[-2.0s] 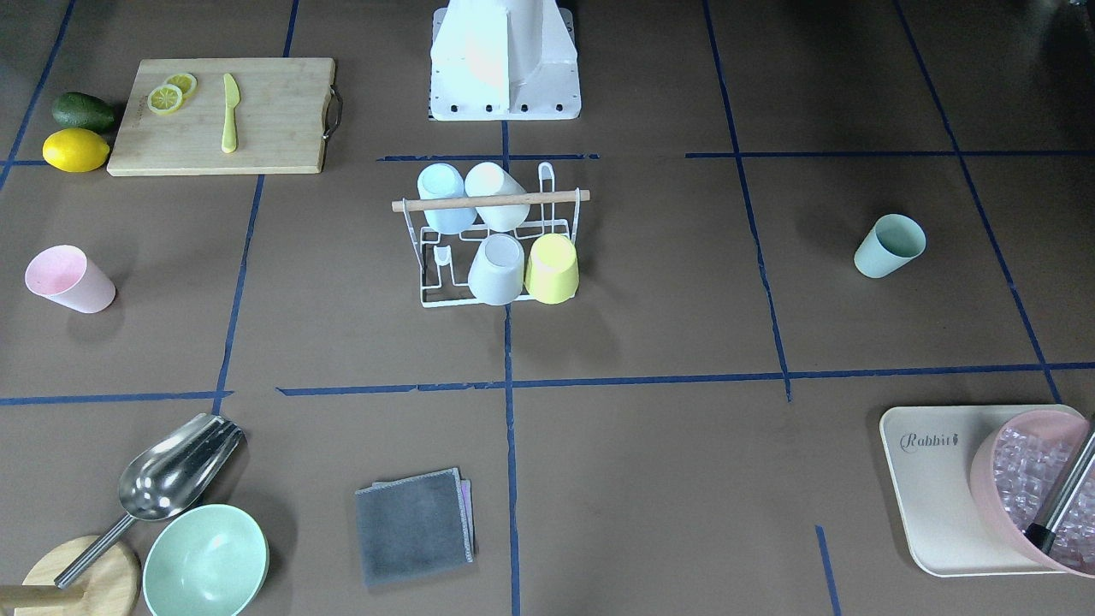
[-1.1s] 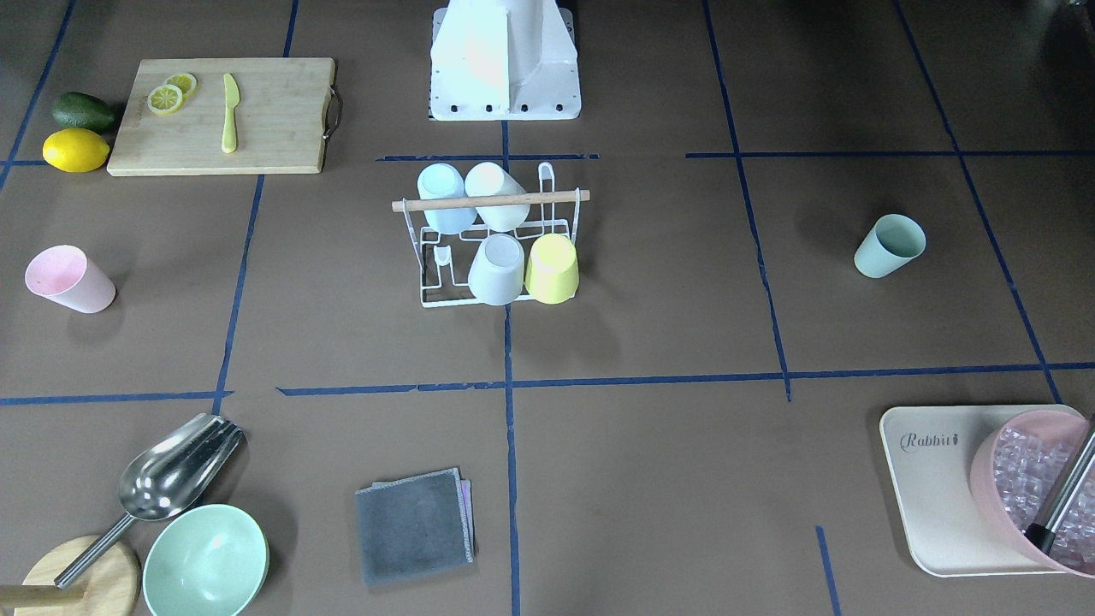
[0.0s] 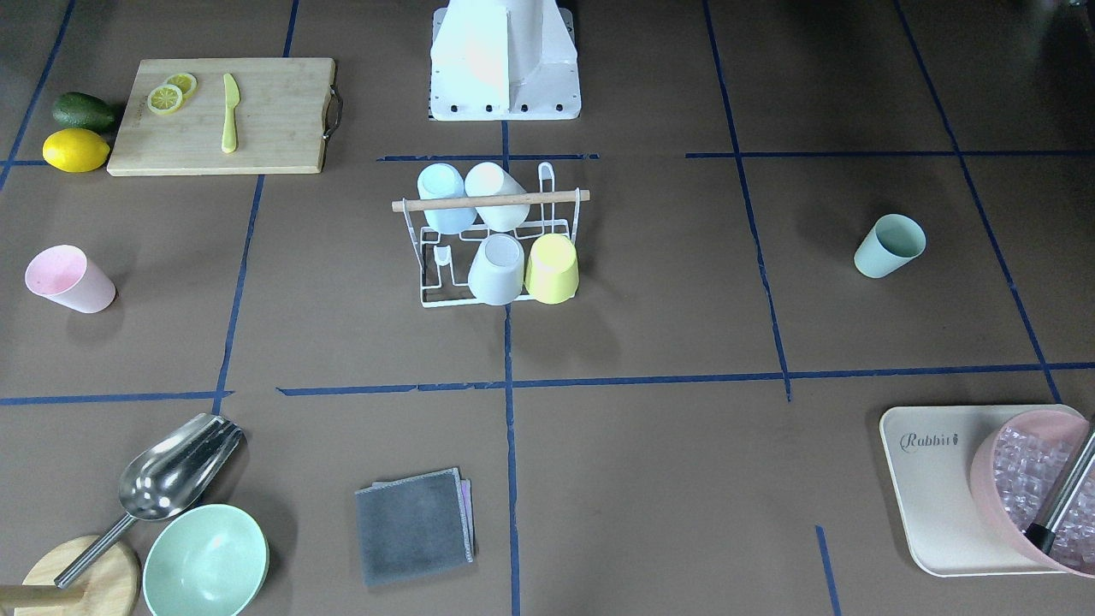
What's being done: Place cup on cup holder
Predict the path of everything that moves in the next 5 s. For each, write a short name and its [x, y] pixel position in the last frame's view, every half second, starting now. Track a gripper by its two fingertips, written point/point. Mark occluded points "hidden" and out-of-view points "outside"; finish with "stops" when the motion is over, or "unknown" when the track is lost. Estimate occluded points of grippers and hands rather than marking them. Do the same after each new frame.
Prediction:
robot's left gripper: outside outside outside [1033, 276]/[959, 259] [972, 312]/[902, 288] [963, 317]/[897, 298] [936, 298]/[872, 282] [919, 281]/[858, 267] [922, 269]/[863, 258] [924, 262]/[865, 252] [905, 252]/[847, 244]
robot's right gripper: outside outside outside [107, 273]/[34, 306] [118, 273]/[54, 314] [116, 256]/[58, 298] [108, 262]/[54, 308] [111, 263]/[60, 308] [95, 271]/[44, 316] [84, 266]/[32, 310] [76, 261]/[25, 306]

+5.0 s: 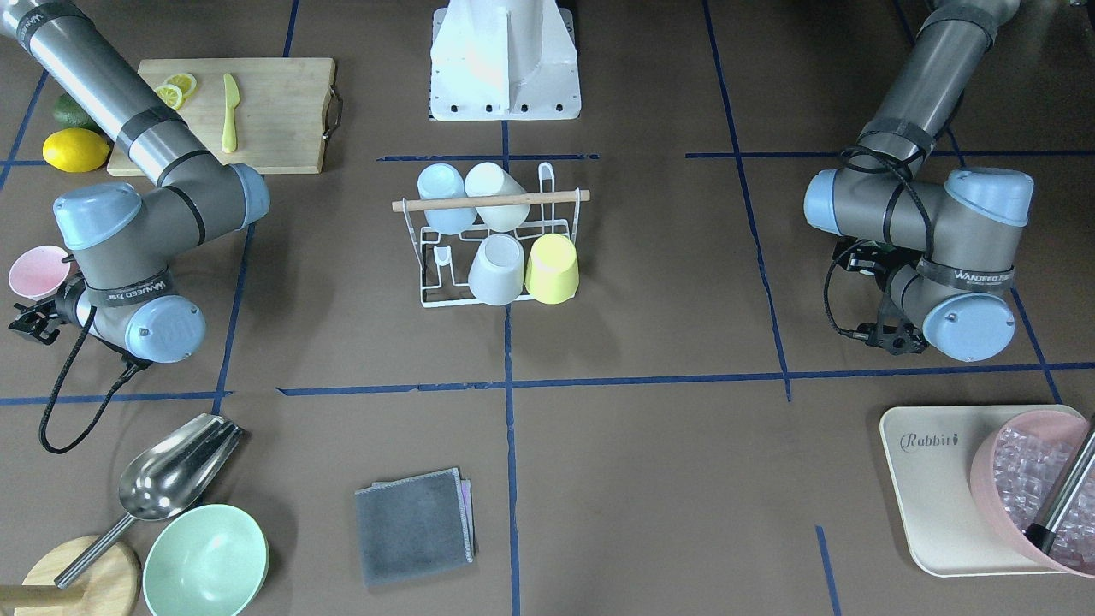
pink cup: [53, 279] hidden hidden hidden hidden [296, 260] [336, 261] [381, 254] [402, 238] [421, 226] [430, 228]
mint green cup: hidden hidden hidden hidden hidden [888, 250] [865, 282] [826, 303] [786, 289] [746, 268] [705, 222]
robot's left gripper: [905, 253]/[848, 245] [900, 245]/[843, 238] [899, 239]/[843, 232] [902, 236]/[847, 229] [901, 231]/[861, 224] [912, 239]/[871, 225] [883, 297]/[844, 268] [842, 345]/[801, 309] [803, 352]/[761, 309] [740, 306]/[702, 262] [655, 193]/[619, 158]
robot's right gripper: [76, 261]/[25, 307] [72, 258]/[23, 302] [73, 263]/[33, 295] [138, 281]/[99, 317] [236, 280]/[208, 326] [301, 256]/[282, 309] [354, 256]/[333, 310] [397, 231]/[377, 285] [419, 219]/[399, 270] [452, 212]/[432, 261] [472, 213]/[451, 260]

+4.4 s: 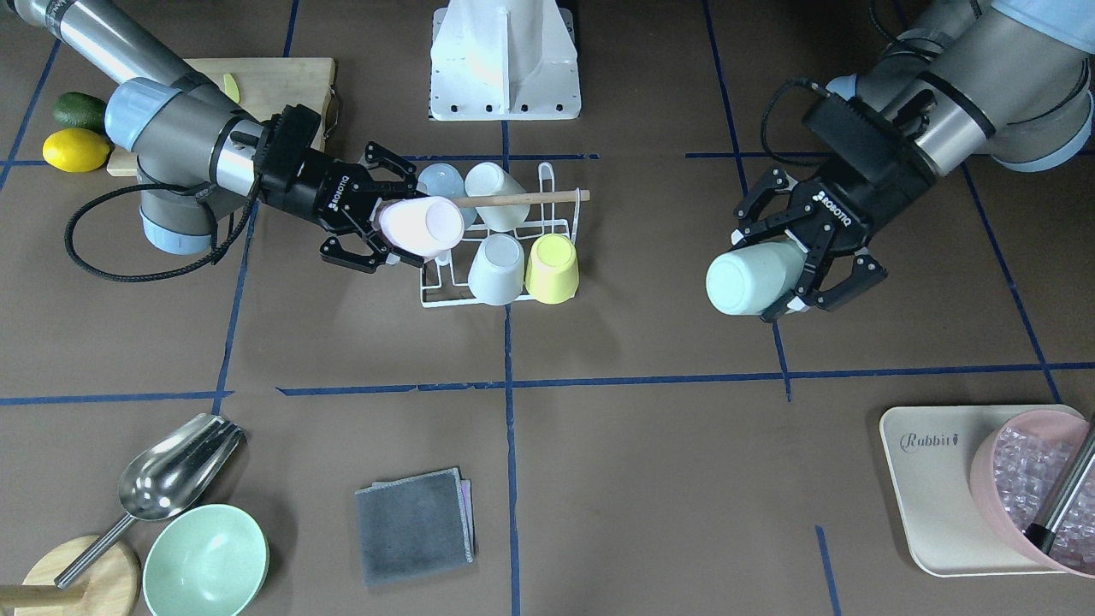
pink cup: [419, 226] [428, 228] [438, 229] [447, 231] [444, 234] [442, 242] [441, 253] stops
mint green cup: [755, 277] [713, 231] [672, 185] [631, 139] [594, 133] [574, 140] [559, 148] [551, 155] [552, 160] [543, 174] [541, 180]
robot's left gripper: [760, 322]/[721, 276] [658, 210]/[622, 175] [664, 171]/[630, 133] [629, 160]/[596, 126] [598, 158]/[566, 124] [569, 164]/[539, 129] [556, 175]/[528, 140] [550, 179]/[523, 145] [553, 188]/[526, 155] [565, 190]/[527, 144] [566, 183]/[527, 136]
robot's right gripper: [446, 214]/[426, 263] [470, 211]/[450, 259] [474, 221]/[453, 267] [474, 220]/[454, 265] [468, 223]/[447, 268] [466, 222]/[444, 269] [459, 207]/[431, 269] [421, 203]/[396, 272] [149, 241]/[105, 314] outside outside

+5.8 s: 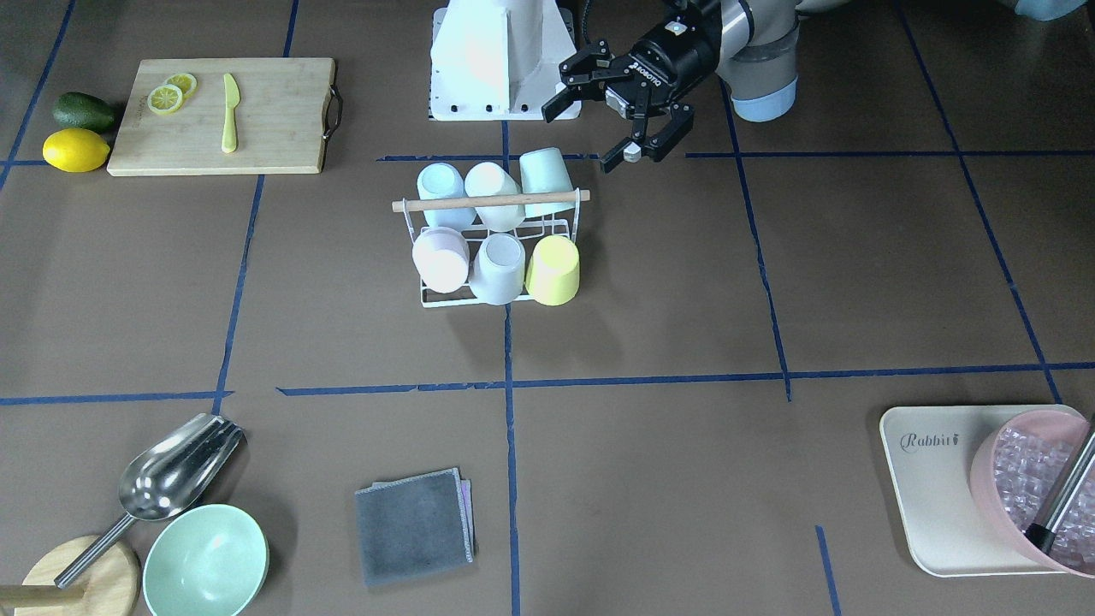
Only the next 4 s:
robot's left gripper: [598, 170]/[545, 123] [701, 272]/[642, 225] [904, 329]/[829, 294] [1052, 312]/[978, 299] outside/[1075, 261] outside outside outside outside

